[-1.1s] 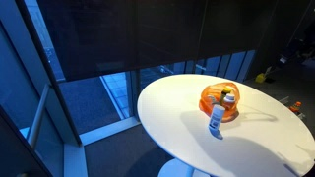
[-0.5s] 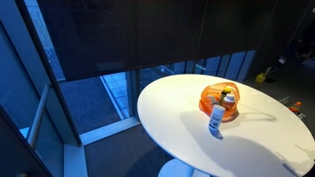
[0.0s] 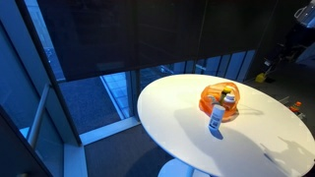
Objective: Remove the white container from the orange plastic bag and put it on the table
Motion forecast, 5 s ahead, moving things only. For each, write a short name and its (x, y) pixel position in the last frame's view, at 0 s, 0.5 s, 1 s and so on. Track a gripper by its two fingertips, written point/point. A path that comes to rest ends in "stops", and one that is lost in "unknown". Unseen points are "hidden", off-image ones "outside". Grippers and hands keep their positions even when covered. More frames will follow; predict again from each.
gripper: (279, 69)/(264, 71) (264, 73)/(251, 75) (253, 81)/(240, 83) (247, 83)/(235, 85) (247, 87)/(235, 89) (241, 92)/(230, 95) (235, 94)/(224, 97) (231, 94)/(220, 97) (229, 95)/(219, 98) (232, 97)/(222, 101) (230, 96)/(225, 98)

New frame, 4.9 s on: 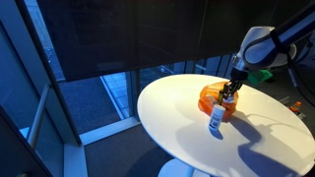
white container with colourful label: (227, 102) (227, 98) (226, 93) (228, 92) (236, 100) (244, 112) (246, 117) (247, 120) stops
gripper: (230, 96)/(225, 98) (230, 93)/(225, 95) (230, 85)/(225, 86) (232, 83)/(228, 85) (239, 91)/(234, 93) (246, 102)/(242, 105) (248, 109)/(244, 112) (251, 110)/(246, 114) (256, 97)/(247, 103) (265, 85)/(256, 90) (276, 74)/(264, 77)

